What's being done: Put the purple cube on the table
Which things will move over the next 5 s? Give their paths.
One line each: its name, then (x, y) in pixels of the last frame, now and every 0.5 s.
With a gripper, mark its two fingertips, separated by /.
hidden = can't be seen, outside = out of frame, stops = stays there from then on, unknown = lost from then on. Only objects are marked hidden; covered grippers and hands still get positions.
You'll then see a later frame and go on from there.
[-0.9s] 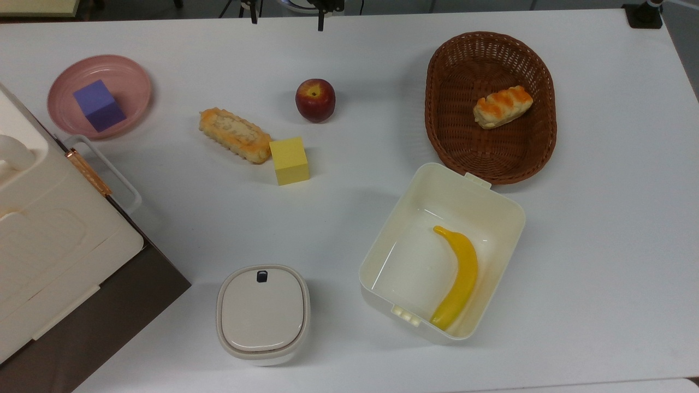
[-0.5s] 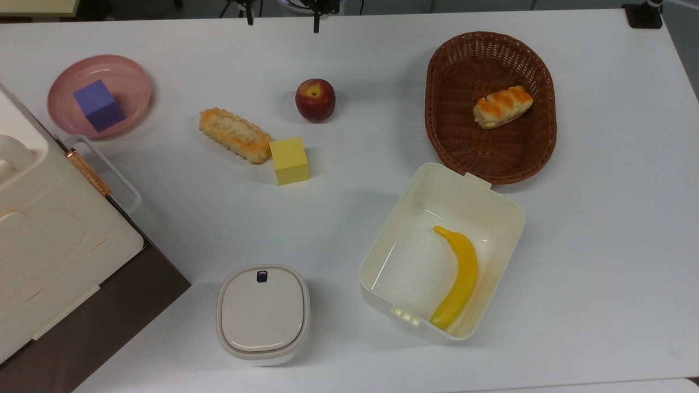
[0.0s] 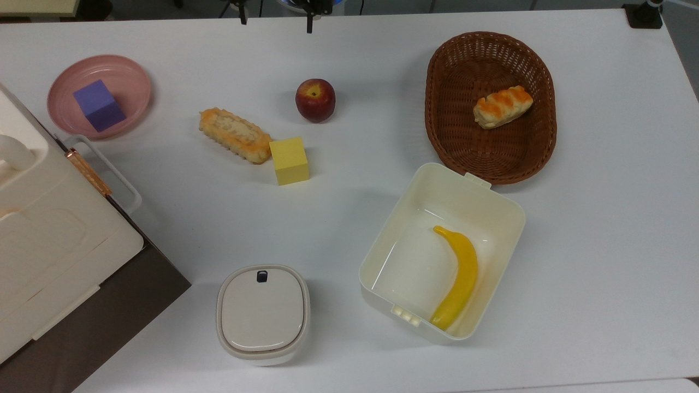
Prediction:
purple cube: (99, 106) (99, 106) (99, 106) (99, 106) (99, 106) (99, 106) (99, 106) (85, 92) (128, 111) (195, 146) (208, 184)
gripper: (247, 21)/(306, 28) (207, 18)/(266, 24) (120, 0)/(179, 6) (55, 14)/(112, 13) (53, 75)/(103, 61) (68, 93)/(113, 75) (80, 107)/(115, 93) (64, 92)/(93, 83) (108, 108)/(139, 105) (181, 132)/(212, 135) (217, 132)/(269, 140)

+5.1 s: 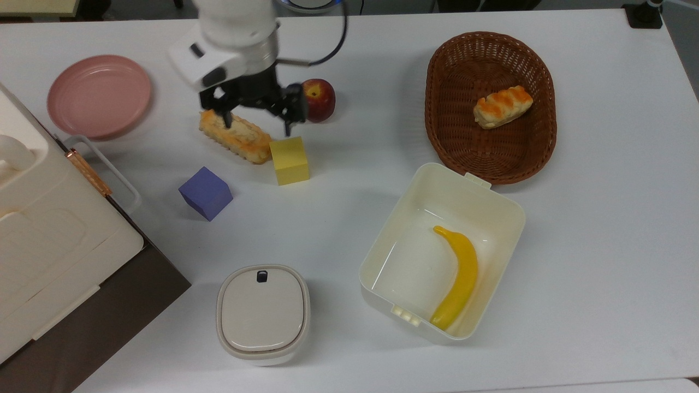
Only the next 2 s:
gripper: (230, 124)/(284, 131) (279, 60)/(336, 63) (253, 30)/(313, 36) (246, 30)/(307, 36) (241, 32)/(301, 38)

